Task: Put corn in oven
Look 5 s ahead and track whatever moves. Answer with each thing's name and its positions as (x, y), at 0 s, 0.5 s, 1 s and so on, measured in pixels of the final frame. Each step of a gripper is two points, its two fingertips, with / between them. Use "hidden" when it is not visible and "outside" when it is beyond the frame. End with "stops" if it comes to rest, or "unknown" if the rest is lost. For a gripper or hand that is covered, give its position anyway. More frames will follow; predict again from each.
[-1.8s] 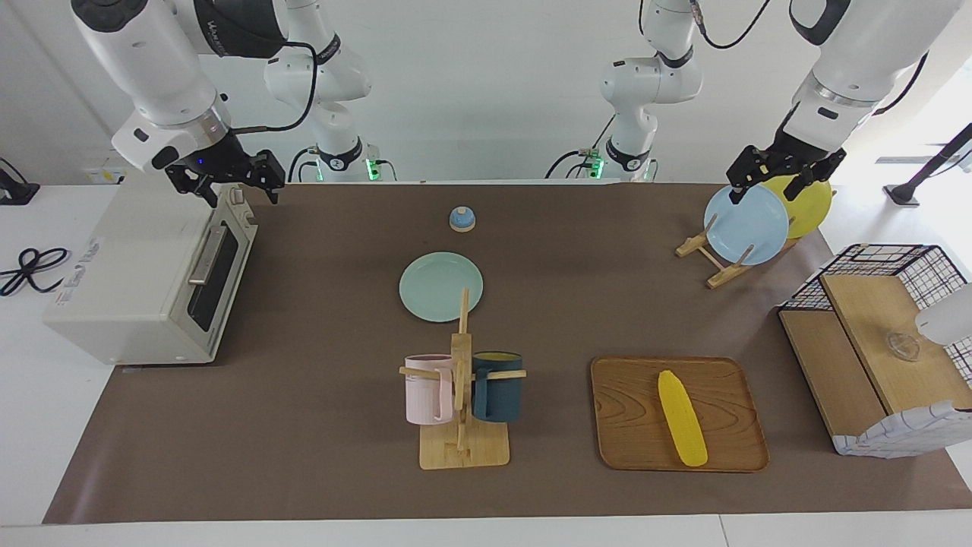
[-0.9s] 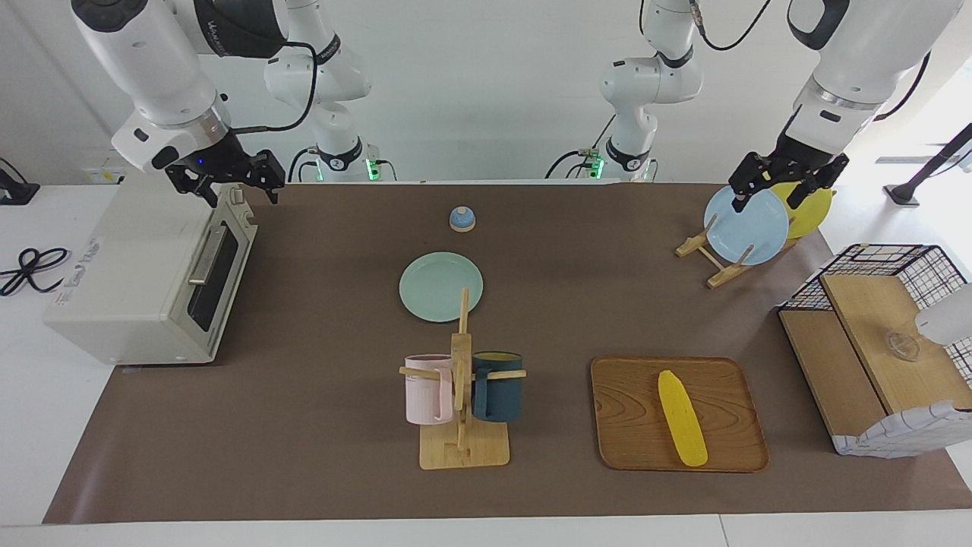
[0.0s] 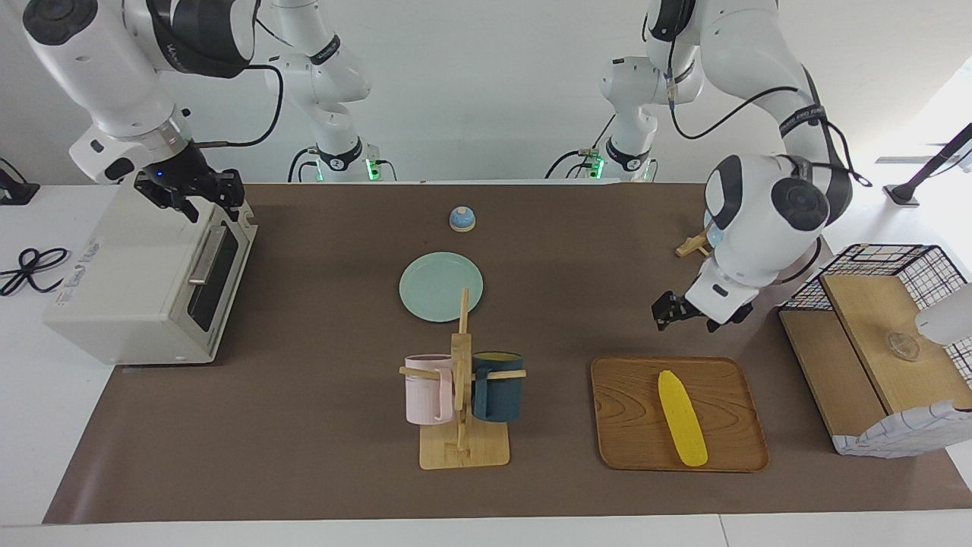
yellow corn cob: (682, 418) (682, 418) (682, 418) (681, 418) (686, 399) (674, 319) (588, 288) (501, 260) (459, 271) (448, 281) (447, 284)
toaster oven glass door: (217, 280) (217, 280) (217, 280) (217, 280) (218, 280) (229, 280) (243, 285) (257, 291) (264, 296) stops
robot's left gripper: (664, 327)/(711, 327) (658, 393)/(704, 394) (660, 415)/(705, 416) (661, 423)/(704, 424) (668, 422)/(695, 421) (660, 330)/(688, 328) (554, 258)/(580, 257) (479, 256)/(503, 257) (443, 271)/(466, 273) (432, 286)/(454, 287) (432, 288)/(458, 290)
robot's right gripper: (195, 216)/(236, 216) (222, 239)/(222, 239) (207, 245)/(208, 245) (208, 247)/(208, 247) (209, 247)/(210, 247) (239, 253)/(239, 253) (280, 275)/(280, 275) (300, 293)/(300, 293) (305, 298)/(305, 298) (312, 303)/(312, 303) (322, 298)/(327, 298)

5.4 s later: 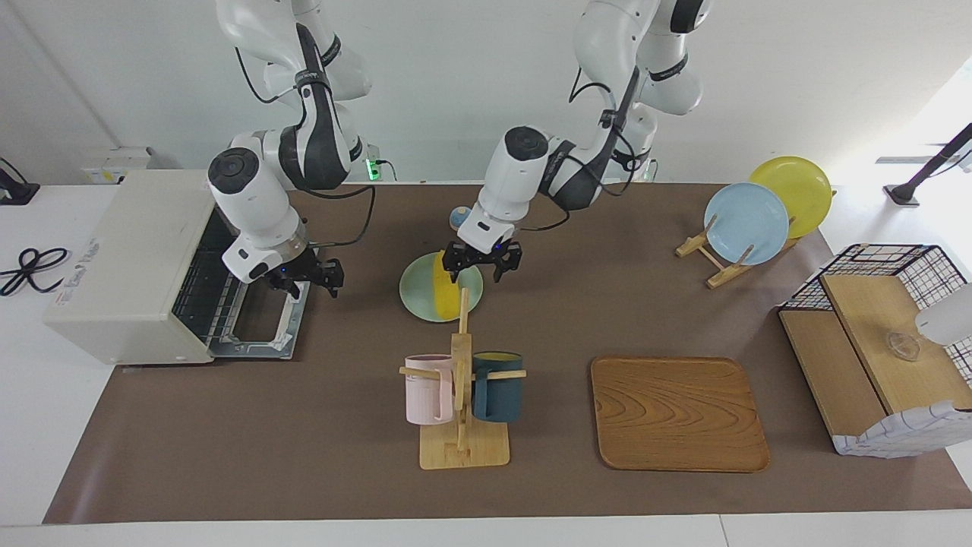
yellow corn cob: (447, 286) (447, 286) (447, 286) (447, 286) (447, 286) (447, 286) (444, 284) (424, 280) (354, 278) (278, 277) (231, 278)
pale green plate: (440, 287) (440, 287) (440, 287) (440, 287) (440, 287) (440, 287) (438, 286) (423, 285) (363, 281) (286, 276) (240, 277)
robot's left gripper: (452, 283)/(491, 283) (565, 265)/(607, 263) (697, 247)/(743, 246) (727, 230)/(778, 231) (737, 229)/(788, 230) (739, 230)/(789, 227) (731, 230)/(781, 227) (734, 230)/(784, 227) (743, 225)/(794, 222) (744, 214)/(795, 211) (741, 208)/(792, 206)
robot's right gripper: (300, 296)/(331, 295) (323, 282)/(369, 276) (406, 257)/(453, 255) (486, 262)/(528, 264) (484, 282)/(510, 283) (475, 282)/(498, 282) (475, 280)/(487, 281) (463, 280)/(464, 281) (408, 275)/(409, 275) (331, 269)/(333, 269) (275, 271)/(276, 271)

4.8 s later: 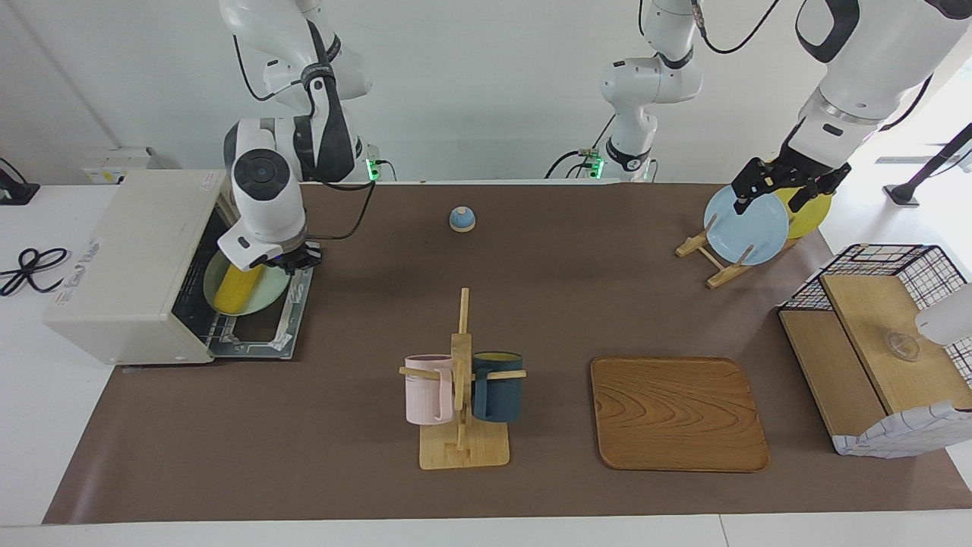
yellow corn cob: (241, 280) (215, 275) (204, 273) (221, 269) (225, 268) (225, 267) (225, 267) (225, 267) (225, 267) (215, 266) (205, 263)
pale green plate: (249, 278) (225, 275) (213, 273) (221, 271) (223, 270) (223, 270) (223, 270) (223, 270) (223, 270) (214, 269) (205, 266)
toaster oven glass door: (267, 299) (267, 299) (267, 299) (267, 299) (267, 299) (267, 299) (267, 299) (267, 299) (267, 299) (260, 293) (238, 284)
robot's right gripper: (292, 271)/(293, 272) (268, 270)/(269, 270) (253, 272)/(256, 273) (241, 274)/(271, 276) (262, 275)/(289, 276) (319, 278)/(320, 278) (323, 274)/(323, 274) (316, 273)/(316, 273) (316, 273)/(317, 273) (311, 266)/(311, 266) (267, 247)/(267, 247)

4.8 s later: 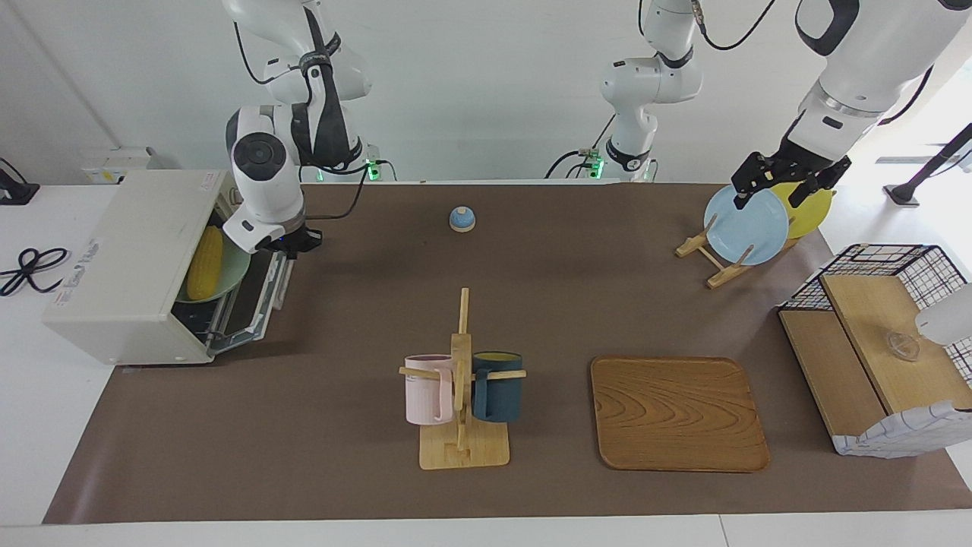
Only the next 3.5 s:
toaster oven glass door: (251, 287) (218, 280) stops
robot's right gripper: (292, 256)/(292, 256) (221, 241)/(223, 241) (215, 234)/(222, 234) (256, 221)/(278, 218) (246, 217)/(297, 208) (244, 214)/(298, 208) (238, 216)/(292, 211) (233, 213)/(287, 209)

